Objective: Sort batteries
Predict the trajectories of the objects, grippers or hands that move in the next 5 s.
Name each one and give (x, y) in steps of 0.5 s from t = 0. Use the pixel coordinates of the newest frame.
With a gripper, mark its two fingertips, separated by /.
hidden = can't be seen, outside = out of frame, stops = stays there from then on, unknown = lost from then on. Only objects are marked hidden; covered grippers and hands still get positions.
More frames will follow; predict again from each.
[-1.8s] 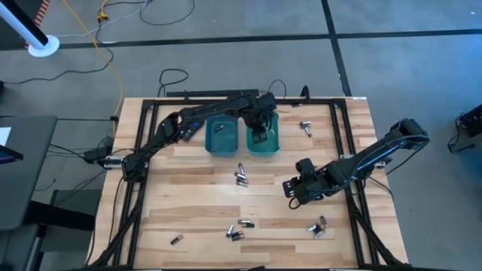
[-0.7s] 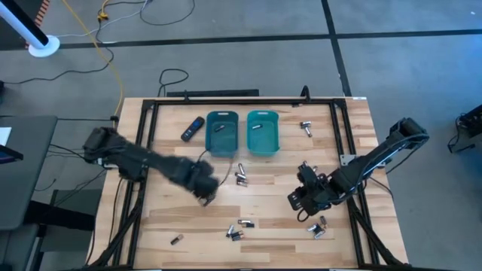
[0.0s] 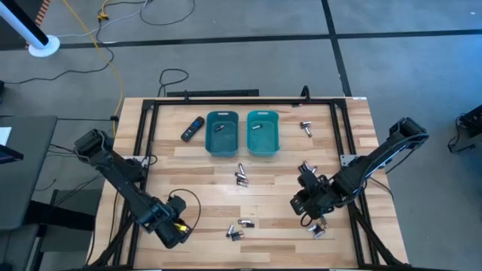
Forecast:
black and copper battery: hidden hidden hidden hidden (212, 203) (218, 179) (225, 155) (230, 140) stops
robot's left gripper: (175, 224)/(180, 228) (174, 234)/(179, 238) (173, 239)/(177, 244) (181, 236)/(182, 238) (210, 186)/(211, 187) (224, 131)/(225, 132) (224, 132)/(226, 135) (224, 128)/(226, 134) (225, 123)/(227, 129) (205, 140)/(208, 144) (202, 146)/(207, 150)
robot's right gripper: (294, 197)/(299, 193) (295, 197)/(299, 193) (295, 198)/(299, 194) (295, 198)/(299, 194) (293, 195)/(298, 191) (288, 182)/(294, 180) (287, 174)/(292, 173) (287, 167)/(293, 167) (295, 163)/(301, 163) (307, 161)/(313, 160) (317, 165)/(323, 166)

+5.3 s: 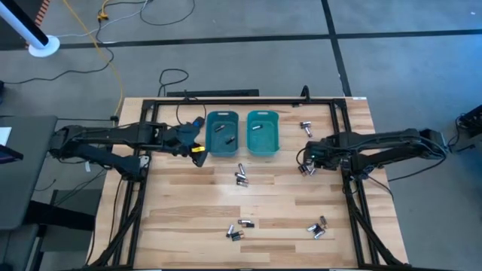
silver battery: (306, 165) hidden hidden hidden hidden hidden (258, 125) (255, 136) stops
silver battery: (313, 170) (313, 170) hidden hidden hidden hidden (299, 144) (295, 139) (292, 134) (289, 129) (287, 125)
black and copper battery: (301, 171) (301, 171) (301, 171) (296, 173) (291, 175) stops
robot's left gripper: (204, 147)/(208, 151) (204, 142)/(207, 147) (203, 137)/(206, 143) (203, 136)/(206, 142) (203, 136)/(206, 142) (202, 133)/(205, 138) stops
robot's right gripper: (317, 167)/(324, 168) (314, 170)/(320, 172) (311, 171)/(317, 173) (310, 173)/(314, 174) (310, 171)/(310, 171) (293, 138)/(294, 138) (266, 126)/(266, 126) (266, 139)/(267, 138) stops

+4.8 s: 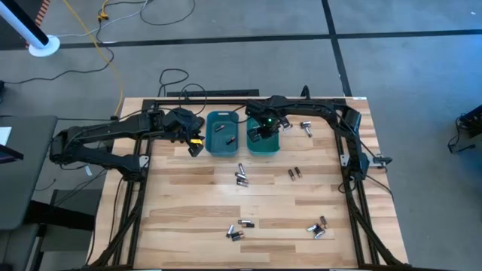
silver battery: (255, 136) (255, 137) (255, 137) (267, 135) (273, 133) stops
robot's right gripper: (265, 138)/(268, 137) (262, 137)/(266, 136) (261, 138)/(268, 135) (268, 122)/(274, 117) (291, 90)/(296, 87) (293, 104)/(296, 101) (291, 107)/(291, 103) (291, 114)/(290, 109) (287, 118)/(288, 110) (292, 122)/(293, 116) (284, 111)/(285, 106)

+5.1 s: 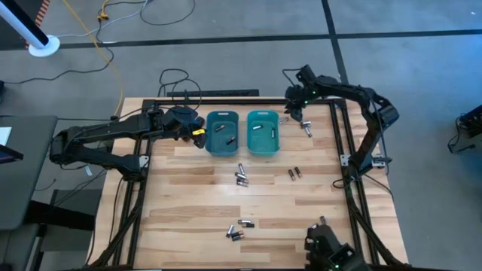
silver battery: (283, 120) (283, 120) (283, 120) (290, 117) (290, 114) (278, 119) hidden (265, 127) stops
robot's left gripper: (202, 126)/(207, 130) (202, 126)/(207, 130) (202, 126)/(207, 129) (202, 126)/(207, 129) (203, 124)/(208, 128) (203, 123)/(208, 128) (203, 123)/(208, 128) (203, 123)/(208, 128) (203, 123)/(208, 128) (204, 123)/(208, 128) (221, 141)/(224, 147)
robot's right gripper: (284, 114)/(285, 109) (284, 120)/(283, 114) (286, 125)/(285, 121) (294, 117)/(294, 117) (286, 95)/(286, 94) (268, 119)/(268, 118) (264, 131)/(265, 129) (267, 129)/(270, 124) (279, 122)/(283, 119) (295, 155)/(299, 153) (297, 171)/(301, 168)

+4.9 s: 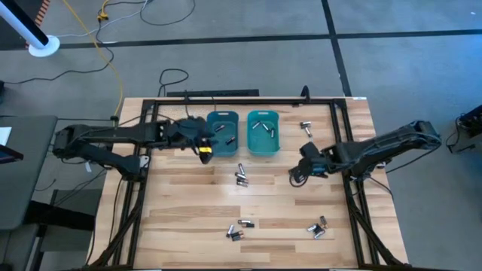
robot's left gripper: (216, 135)/(219, 141) (234, 172)/(238, 177) (241, 180)/(242, 187) (240, 183)/(241, 190) (227, 206)/(231, 212) (226, 218)/(229, 220) (228, 216)/(232, 220) (227, 222)/(234, 224) (249, 228)/(256, 230) (243, 223)/(251, 226) (224, 227)/(232, 230)
robot's right gripper: (298, 168)/(302, 166) (299, 183)/(302, 179) (299, 188)/(302, 184) (300, 192)/(303, 188) (300, 192)/(303, 188) (300, 192)/(302, 188) (299, 192)/(302, 188) (301, 197)/(303, 192) (308, 207)/(309, 202) stops

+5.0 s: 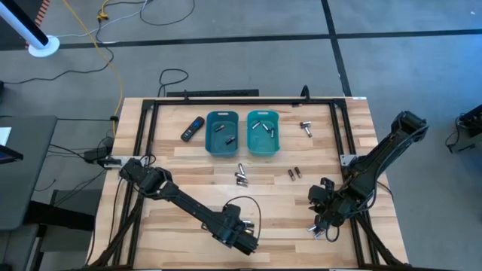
robot's left gripper: (224, 227)/(232, 230) (227, 226)/(235, 230) (223, 226)/(231, 229) (220, 227)/(228, 229) (214, 226)/(222, 227) (214, 238)/(222, 238) (213, 235)/(220, 239) (211, 211)/(213, 220) (200, 201)/(202, 210) (214, 217)/(211, 225) (223, 227)/(218, 236)
robot's right gripper: (309, 209)/(310, 204) (309, 210)/(310, 204) (309, 210)/(310, 205) (309, 210)/(310, 204) (309, 210)/(310, 205) (309, 210)/(310, 205) (308, 211)/(309, 206) (305, 213)/(307, 208) (302, 209)/(305, 206) (301, 207)/(304, 205) (299, 205)/(302, 203)

